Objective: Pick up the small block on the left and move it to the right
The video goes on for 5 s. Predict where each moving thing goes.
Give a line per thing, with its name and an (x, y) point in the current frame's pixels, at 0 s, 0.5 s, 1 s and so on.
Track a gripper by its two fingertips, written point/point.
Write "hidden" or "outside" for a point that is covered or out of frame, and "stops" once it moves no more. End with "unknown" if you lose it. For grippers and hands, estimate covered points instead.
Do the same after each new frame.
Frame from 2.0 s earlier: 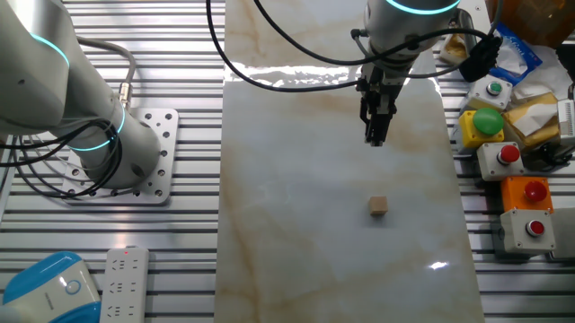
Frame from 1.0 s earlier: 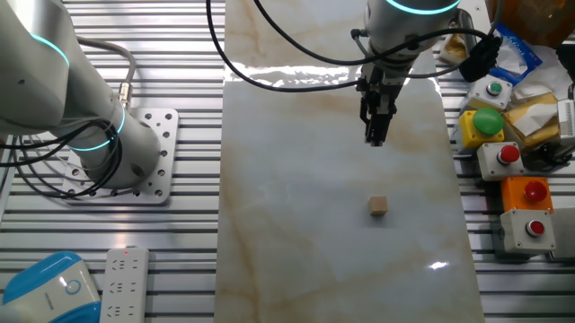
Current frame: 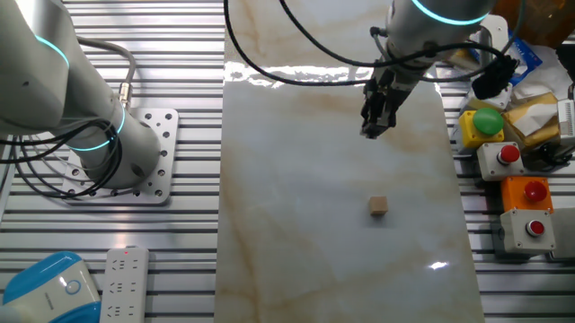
gripper: (368, 108)/(366, 133) (366, 118)/(366, 137) (364, 134)/(364, 153) (363, 141)/(363, 161) (364, 153)/(365, 173) (370, 161)/(372, 181) (372, 172)/(374, 192) stops

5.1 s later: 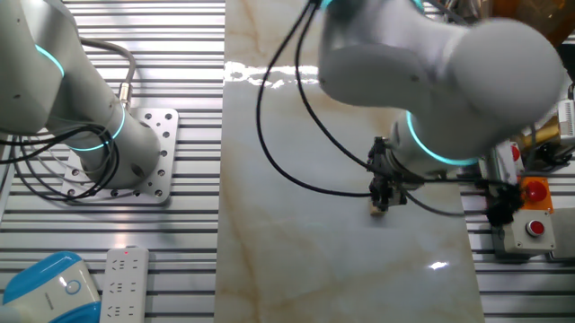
small wooden block: (378, 205) (378, 205) (378, 205) (378, 205) (378, 205) (378, 205) (378, 205) (378, 205) (377, 203) (377, 198) (378, 180)
gripper: (373, 173)/(375, 194) (374, 166)/(375, 200) (373, 159)/(374, 200) (383, 177)/(386, 215) (381, 182)/(385, 220) (380, 184)/(385, 221) (382, 186)/(386, 216) (382, 189)/(384, 212) (382, 192)/(384, 210) (381, 191)/(383, 204) (380, 172)/(381, 185)

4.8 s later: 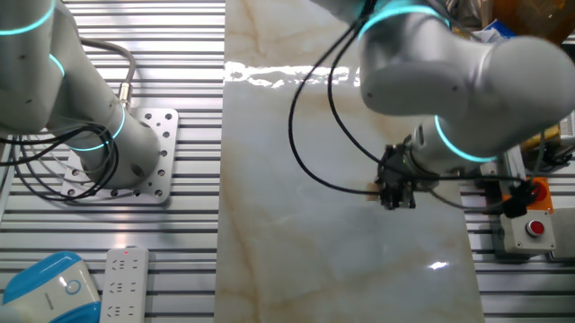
small wooden block: (376, 192) (381, 161) (386, 128) (385, 96) (385, 78) (382, 76) (380, 77) (379, 79) stops
gripper: (380, 183)/(381, 196) (385, 155)/(386, 168) (393, 113)/(393, 125) (390, 81)/(389, 92) (389, 70)/(388, 81) (387, 68)/(386, 78) (382, 71)/(381, 81) stops

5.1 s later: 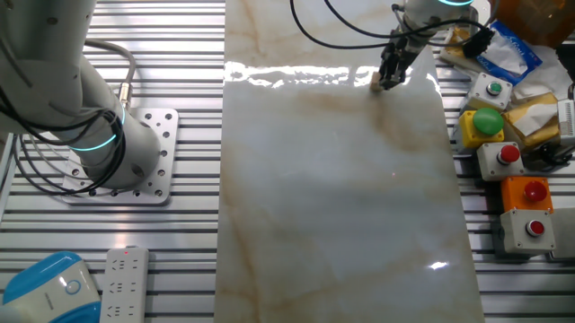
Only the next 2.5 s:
gripper: (381, 75)/(380, 85) (378, 77)/(376, 87) (377, 75)/(375, 91) (377, 65)/(374, 93) (374, 68)/(373, 94) (369, 98)/(370, 109)

